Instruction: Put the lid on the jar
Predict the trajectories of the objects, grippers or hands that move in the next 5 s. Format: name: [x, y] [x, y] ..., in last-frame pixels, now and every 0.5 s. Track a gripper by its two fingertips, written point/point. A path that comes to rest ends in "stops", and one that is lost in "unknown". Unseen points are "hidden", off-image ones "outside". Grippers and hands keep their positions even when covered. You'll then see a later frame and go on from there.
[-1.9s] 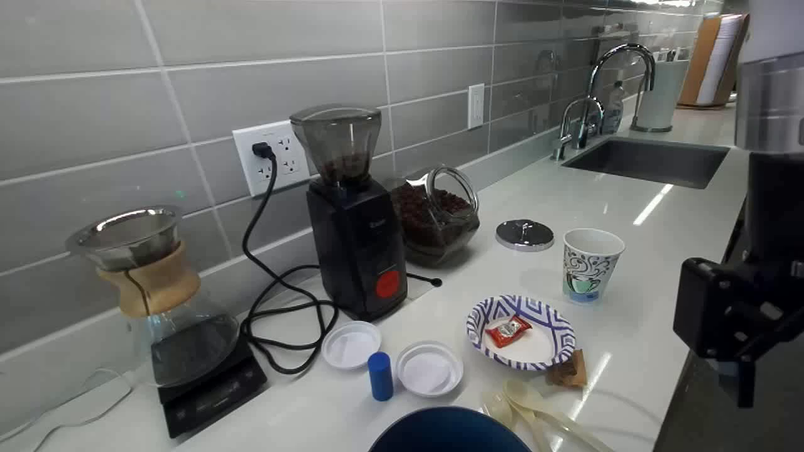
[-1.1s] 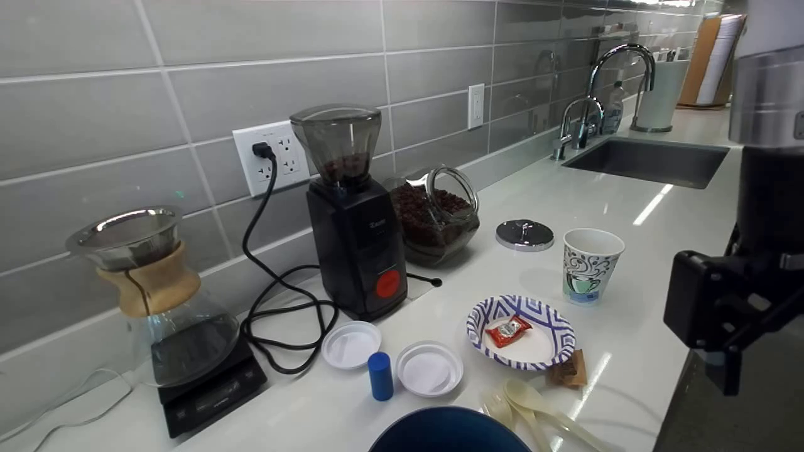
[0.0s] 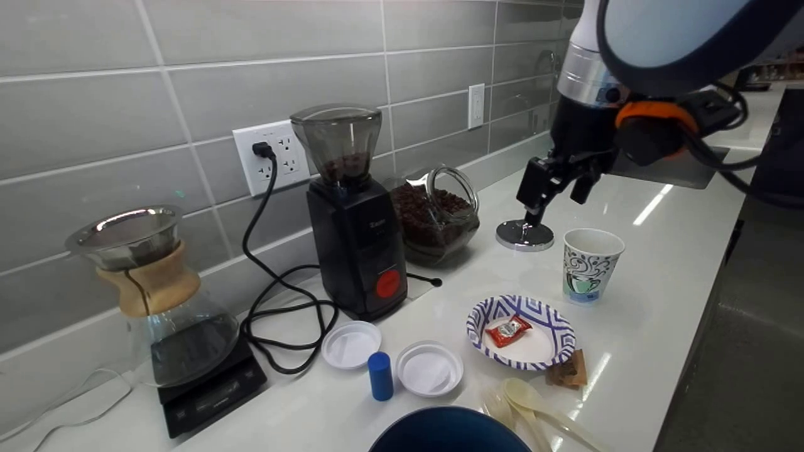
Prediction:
gripper: [575, 200]/[533, 222] [550, 194]/[511, 214] [529, 206]/[496, 224] [499, 206]/[485, 215] [485, 208]/[485, 208] [479, 208]/[479, 208] [471, 210]/[471, 210] [469, 210]/[469, 210] [467, 210]/[467, 210] [468, 201]/[468, 201] [516, 191]/[516, 192]

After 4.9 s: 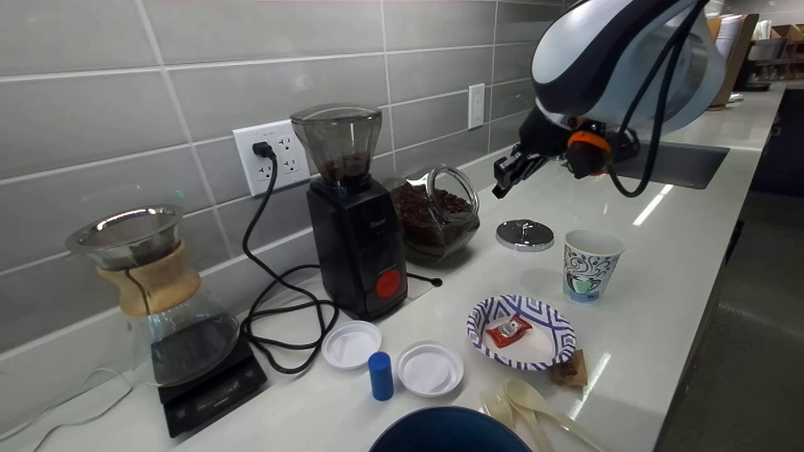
gripper: [496, 195]/[496, 195] [594, 191]/[580, 196] [631, 191]/[603, 200] [633, 188]/[601, 198] [602, 190]/[566, 202] [570, 208]/[534, 217] [558, 211]/[523, 218] [550, 216]/[515, 222] [545, 221]/[515, 226] [540, 225]/[516, 229] [535, 226]/[518, 229]

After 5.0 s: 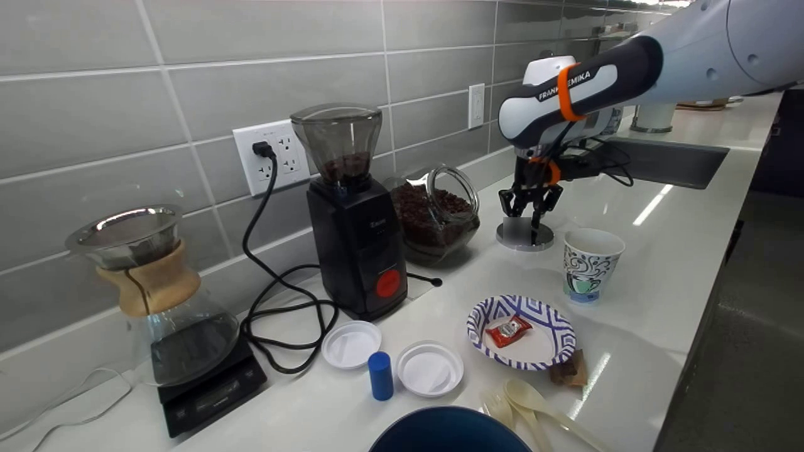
round chrome jar lid: [525, 235] [525, 228] [534, 180] [530, 164] [525, 148] [526, 153] [517, 161] [493, 175] [474, 186] [471, 189] [469, 191]
gripper: [535, 226]/[518, 229] [535, 218]/[518, 221] [546, 170]/[528, 171] [531, 142]/[514, 142] [539, 142]/[524, 143] [542, 146]/[527, 148] [525, 155]/[511, 158] [495, 171]/[481, 174] [490, 180]/[475, 183] [486, 188]/[472, 190] [484, 185]/[470, 186]

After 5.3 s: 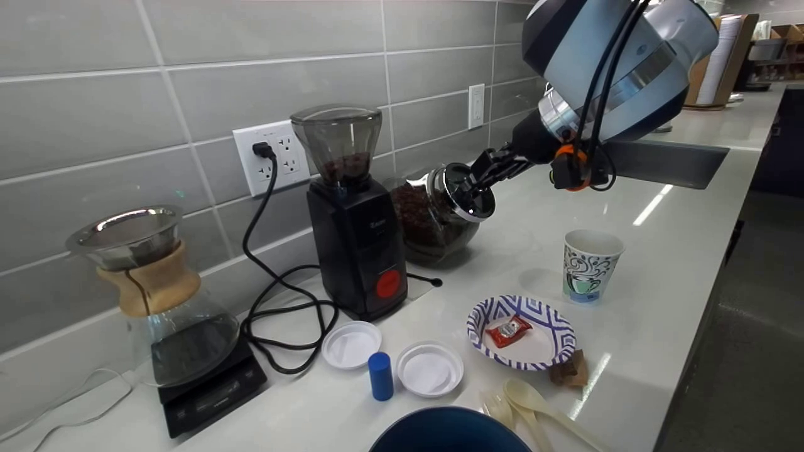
gripper: [481, 187]/[467, 188] [475, 188]/[461, 189] [468, 189]/[454, 190] [467, 191]/[453, 192] [467, 191]/[452, 192] [466, 190]/[452, 192] [463, 188]/[438, 192] [464, 184]/[436, 188] [488, 165]/[459, 169] [589, 191]/[560, 194] [731, 89]/[675, 95]

